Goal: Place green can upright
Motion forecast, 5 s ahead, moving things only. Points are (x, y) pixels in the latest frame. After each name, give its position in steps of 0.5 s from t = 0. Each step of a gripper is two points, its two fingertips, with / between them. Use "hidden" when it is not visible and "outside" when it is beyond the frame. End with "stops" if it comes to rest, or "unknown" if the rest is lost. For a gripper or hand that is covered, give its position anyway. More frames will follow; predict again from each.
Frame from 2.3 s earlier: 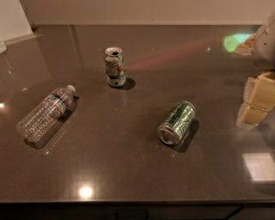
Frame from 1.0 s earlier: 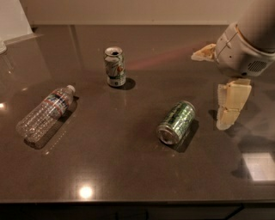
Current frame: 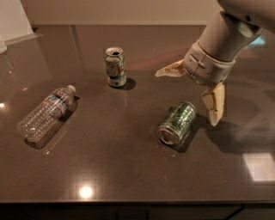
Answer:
green soda can: (177, 122) (177, 122) (177, 122) (176, 122) (176, 117) (175, 108) (173, 93) (174, 83) (174, 78) (175, 76) (174, 75)
robot gripper: (156, 75)/(214, 125) (151, 88)/(216, 128) (150, 98)/(218, 132) (160, 110)/(199, 131) (163, 107)/(192, 125) (163, 97)/(189, 116) (162, 80)/(188, 99) (163, 70)/(188, 90) (164, 64)/(189, 84) (164, 62)/(189, 81) (163, 61)/(189, 80)

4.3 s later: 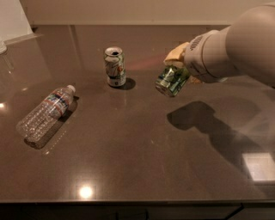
green soda can: (175, 76) (174, 75) (174, 73) (173, 73) (172, 76) (171, 79) (171, 81) (172, 83) (174, 85) (177, 88) (178, 90)
robot gripper: (165, 63)/(189, 82) (164, 62)/(189, 80) (164, 60)/(188, 79) (163, 60)/(186, 78) (161, 66)/(183, 77) (159, 72)/(181, 75) (158, 78)/(183, 72) (158, 83)/(186, 70) (160, 87)/(187, 72) (163, 88)/(189, 75) (164, 88)/(191, 78)

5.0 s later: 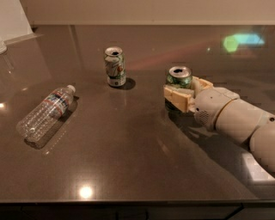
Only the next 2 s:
green soda can: (178, 90) (178, 92) (177, 93) (175, 95) (173, 98)
robot gripper: (164, 88)/(191, 78) (164, 90)/(191, 81) (163, 91)/(190, 83) (159, 94)/(194, 82) (147, 104)/(208, 79)

